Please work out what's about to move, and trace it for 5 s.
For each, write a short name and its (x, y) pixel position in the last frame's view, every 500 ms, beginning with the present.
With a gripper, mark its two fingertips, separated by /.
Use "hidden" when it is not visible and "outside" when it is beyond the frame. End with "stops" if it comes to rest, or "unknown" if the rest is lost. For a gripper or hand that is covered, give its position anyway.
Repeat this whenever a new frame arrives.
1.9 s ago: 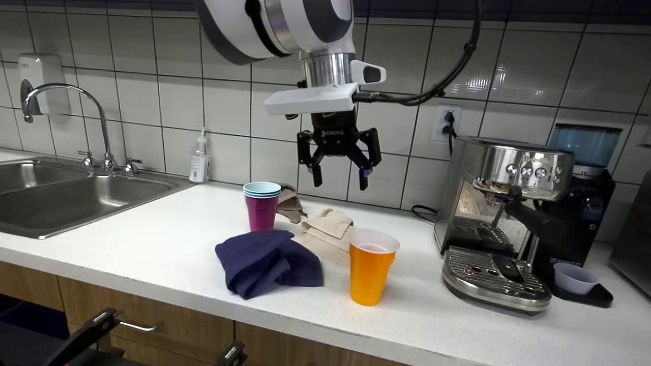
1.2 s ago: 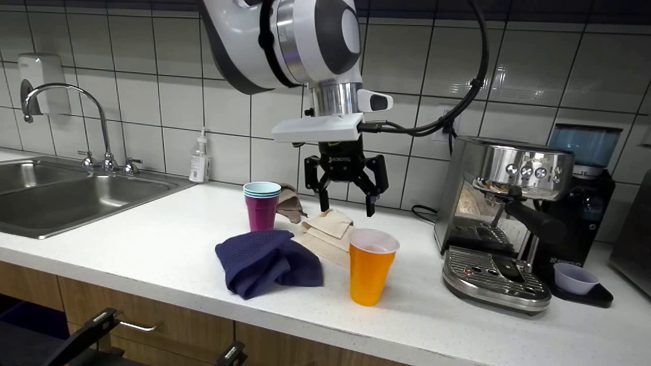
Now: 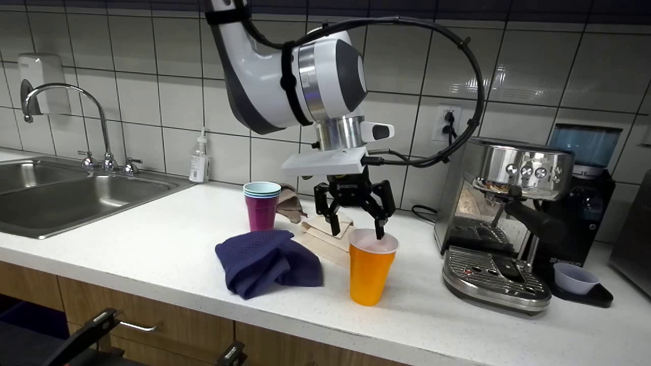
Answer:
orange plastic cup: (371, 266) (371, 266) (371, 266) (371, 266) (370, 265) (373, 259) (375, 243) (360, 220) (338, 200) (320, 186) (303, 171)
gripper: (379, 238)/(337, 236) (378, 239)/(336, 237) (367, 246)/(325, 242) (362, 247)/(331, 244) (351, 247)/(345, 247) (354, 246)/(352, 246) (359, 228)/(357, 228) (341, 207)/(339, 207) (320, 187)/(318, 187) (302, 170)/(300, 171) (286, 159)/(284, 159)

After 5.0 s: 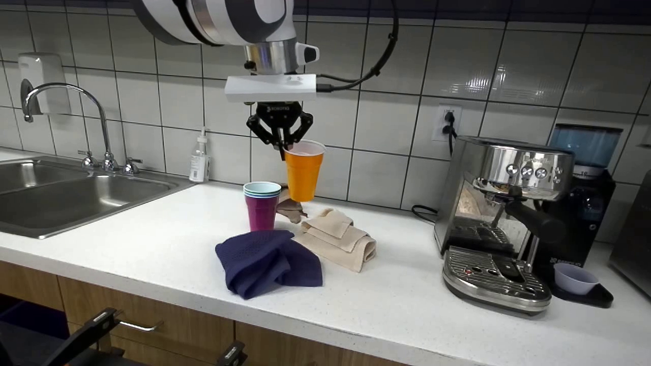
orange plastic cup: (303, 171) (286, 159) (272, 151) (264, 153) (263, 161) (263, 168) (265, 175) (266, 182) (266, 187) (265, 192) (265, 197)
gripper: (286, 159)/(284, 159) (269, 146)/(267, 146) (254, 138)/(253, 138) (246, 141)/(244, 141) (247, 152)/(245, 152) (248, 159)/(246, 159) (248, 165)/(247, 166) (251, 172)/(249, 172) (251, 177)/(249, 177) stops

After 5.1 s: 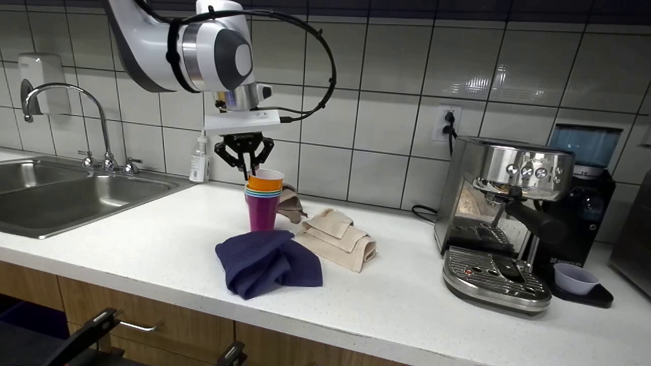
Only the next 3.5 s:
gripper: (253, 178)/(247, 179) (263, 174)/(237, 179) (272, 177)/(236, 180) (281, 185)/(243, 186) stops

